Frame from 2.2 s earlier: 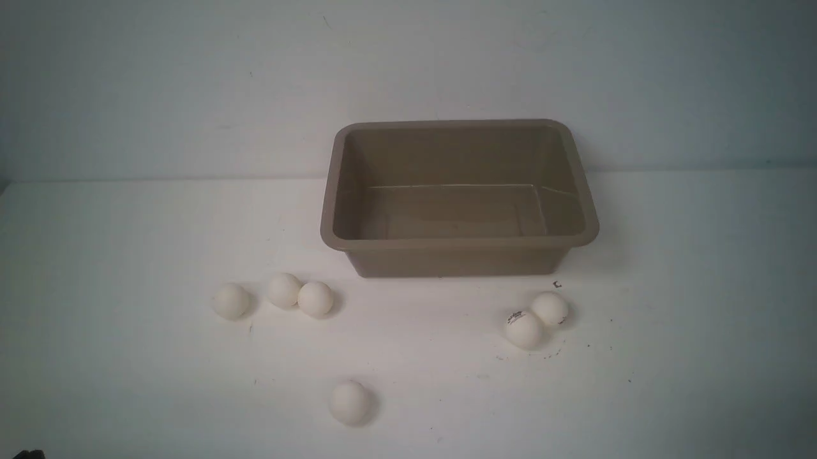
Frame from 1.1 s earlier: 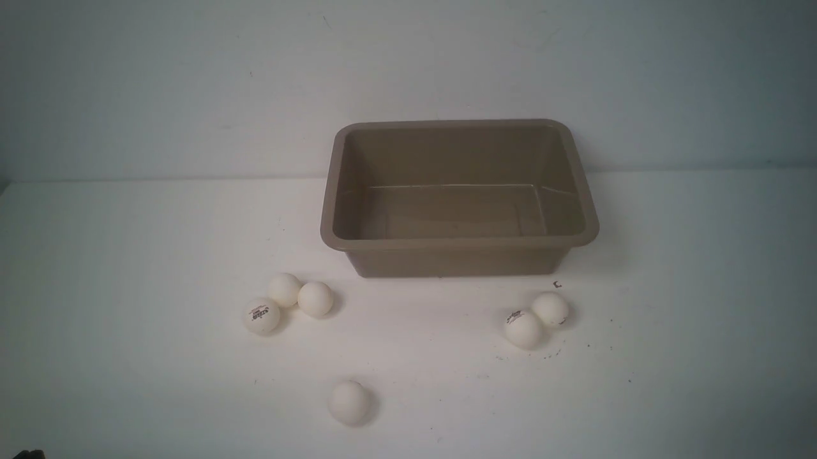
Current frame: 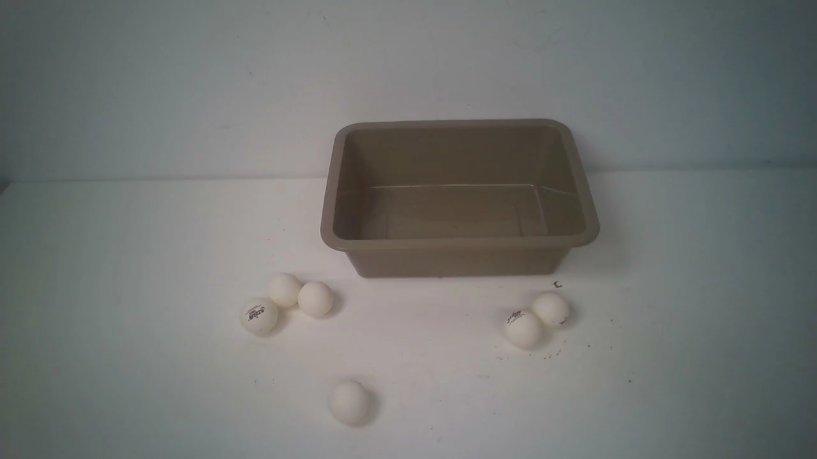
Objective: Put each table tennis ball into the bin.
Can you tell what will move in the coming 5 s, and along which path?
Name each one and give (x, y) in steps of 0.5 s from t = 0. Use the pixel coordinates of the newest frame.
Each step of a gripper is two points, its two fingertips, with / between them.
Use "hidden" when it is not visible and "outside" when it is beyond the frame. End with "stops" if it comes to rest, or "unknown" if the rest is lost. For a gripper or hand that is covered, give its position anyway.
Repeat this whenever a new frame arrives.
white table tennis ball: (350, 402) (350, 402) (349, 402) (348, 402) (348, 402) (347, 402) (346, 401) (345, 400) (340, 399) (336, 399) (332, 398)
robot's left gripper: outside outside (82, 372)/(82, 372) (180, 372)/(180, 372) (183, 353)/(183, 353) stops
robot's right gripper: outside outside (787, 243)/(788, 243) (724, 270)/(724, 270) (557, 279)/(557, 279) (603, 227)/(604, 227) (552, 253)/(553, 252) (528, 292)/(535, 290) (502, 322)/(545, 308) (494, 333)/(539, 318) (486, 318)/(529, 301)

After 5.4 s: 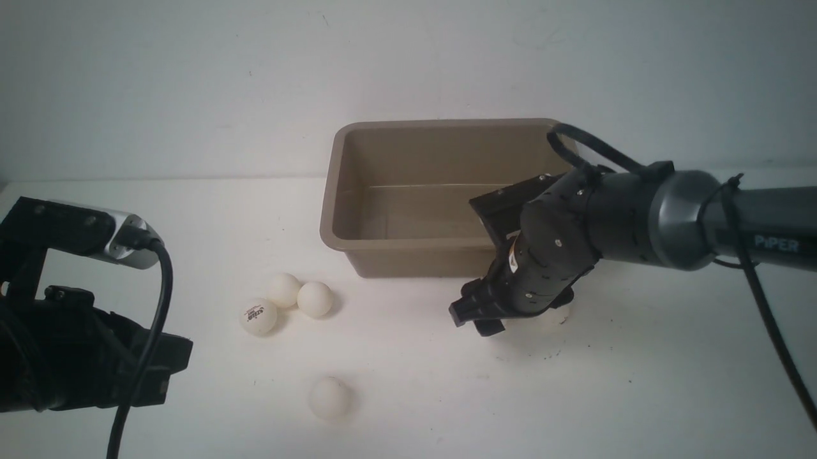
white table tennis ball: (516, 314) (495, 304) (474, 295) hidden hidden (452, 246) (461, 252) (475, 255) (485, 253) (482, 253) (473, 252)
robot's right gripper: (483, 321)/(523, 304) (463, 325)/(502, 309) (449, 306)/(477, 295) (368, 311)/(398, 290) (430, 159)/(459, 143) (425, 197)/(468, 175) (489, 145)/(544, 118) (538, 307)/(590, 284) (531, 321)/(579, 297) (534, 309)/(582, 290) (532, 306)/(561, 294)

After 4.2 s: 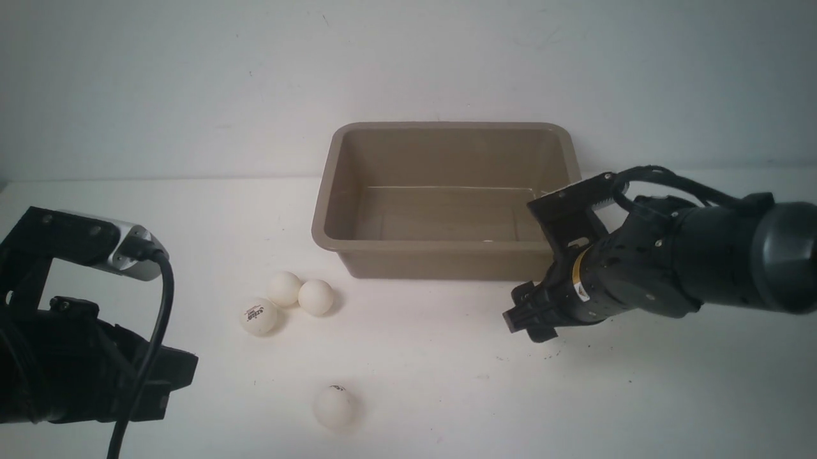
white table tennis ball: (488, 254) (477, 252) (470, 252) (469, 251) (474, 251) (474, 254) (476, 254) (480, 253) (477, 251) stops
white table tennis ball: hidden hidden hidden hidden hidden (466, 229) (448, 189) (435, 190) (418, 189) (411, 190) (419, 191)
robot's left gripper: (188, 369)/(188, 369) (188, 369)/(188, 369) (188, 369)/(188, 369) (188, 369)/(188, 369) (223, 405)/(223, 405) (284, 407)/(284, 407) (318, 370)/(335, 384) (314, 382)/(358, 424) (321, 393)/(363, 433) (319, 399)/(359, 439) (322, 398)/(349, 421)
robot's right gripper: (532, 314)/(580, 293) (530, 315)/(574, 296) (535, 312)/(565, 300) (450, 220)/(484, 199) (463, 119)/(494, 100) (479, 146)/(522, 124) (481, 119)/(528, 99) (494, 119)/(543, 98) (631, 88)/(640, 84) outside outside

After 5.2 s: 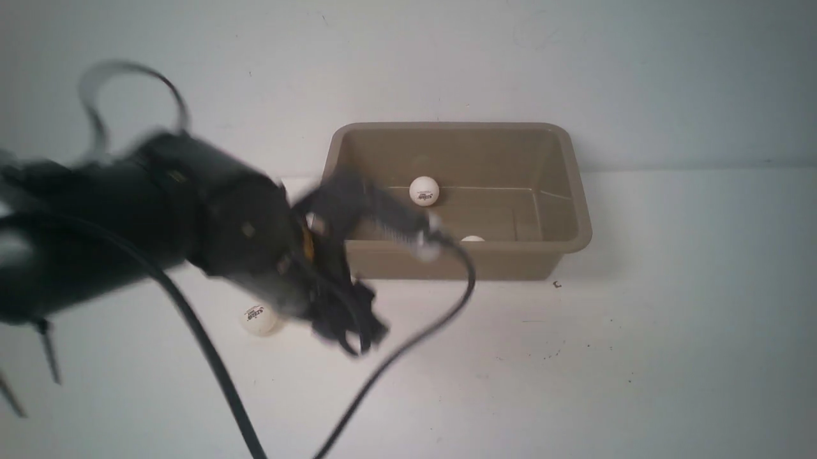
white table tennis ball: hidden (386, 203) (400, 228) (395, 193) (396, 185) stops
white table tennis ball: (259, 316) (254, 315) (244, 314) (236, 314) (236, 309) (233, 304) (230, 302) hidden hidden hidden hidden
robot's left gripper: (326, 304)/(356, 327) (382, 190)/(410, 210) (365, 182)/(408, 210) (239, 165)/(281, 191) (199, 268)/(240, 290) (196, 293)/(240, 313) (214, 298)/(256, 316) (169, 249)/(202, 259) (321, 171)/(351, 186) (354, 177)/(387, 193) (288, 158)/(330, 183)

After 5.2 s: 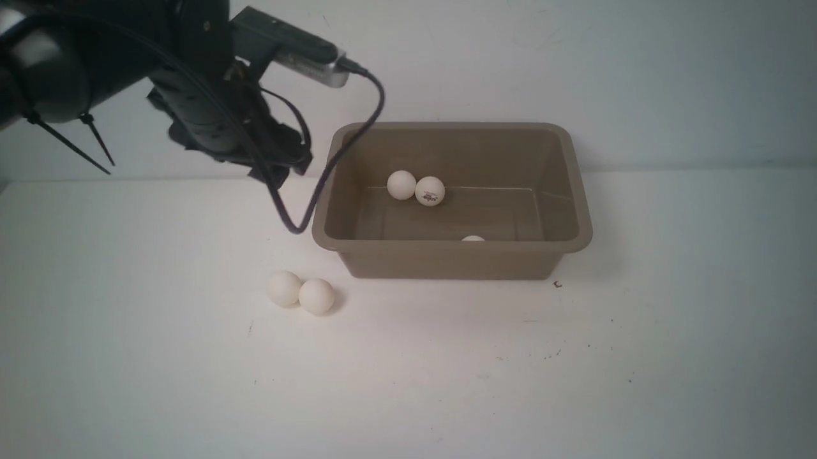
white table tennis ball: hidden hidden (415, 251) (400, 252) (404, 251) (408, 251) (405, 251) (430, 253) (440, 253) hidden hidden
white table tennis ball: (285, 289) (285, 289) (285, 289) (284, 289) (275, 290) (270, 271) (366, 203) (370, 229) (373, 220) (375, 216) (369, 226)
white table tennis ball: (317, 297) (317, 297) (317, 297) (333, 299) (361, 303) (377, 304) (376, 302) (364, 299) (344, 294) (323, 289) (301, 285)
robot's left gripper: (235, 153)/(280, 175) (230, 242)/(272, 261) (255, 263)/(294, 279) (261, 276)/(300, 292) (270, 276)/(299, 288) (228, 248)/(257, 260) (366, 208)/(393, 221) (365, 187)/(405, 203) (284, 238)/(320, 253) (287, 282)/(331, 304) (252, 262)/(297, 278)

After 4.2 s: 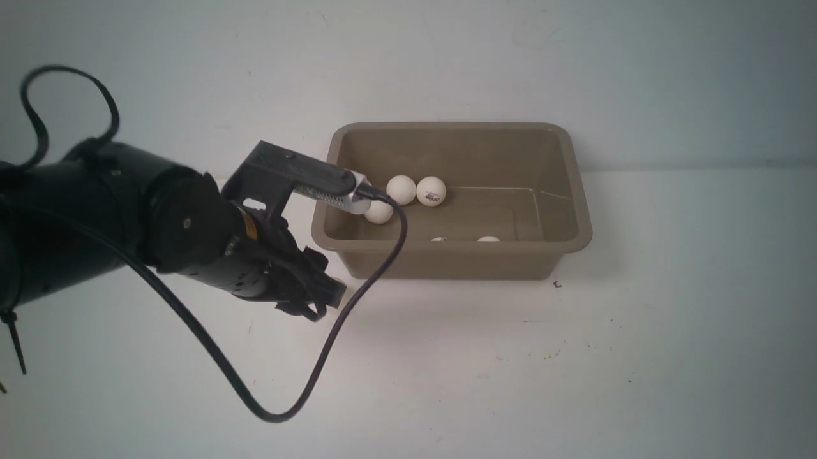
white table tennis ball: (489, 251) (478, 251) (467, 250) (465, 251) (474, 251) (476, 251) (479, 251) (486, 251) (472, 250) (460, 250) (463, 250)
white table tennis ball: (438, 252) hidden hidden hidden (413, 252) hidden hidden (468, 203) (476, 195) (486, 190) (492, 190)
white table tennis ball: (378, 209) (372, 220) (367, 231) (364, 238) (365, 235) hidden hidden (365, 235) stops
white table tennis ball: (336, 292) (314, 288) (293, 283) (277, 280) hidden hidden hidden (377, 213) stops
robot's left gripper: (283, 276)/(319, 291) (258, 296)/(302, 313) (257, 261)/(300, 276) (264, 273)/(301, 283) (256, 187)/(289, 195) (364, 196)/(392, 212) (360, 193)/(403, 217) (175, 13)/(175, 13) outside outside outside

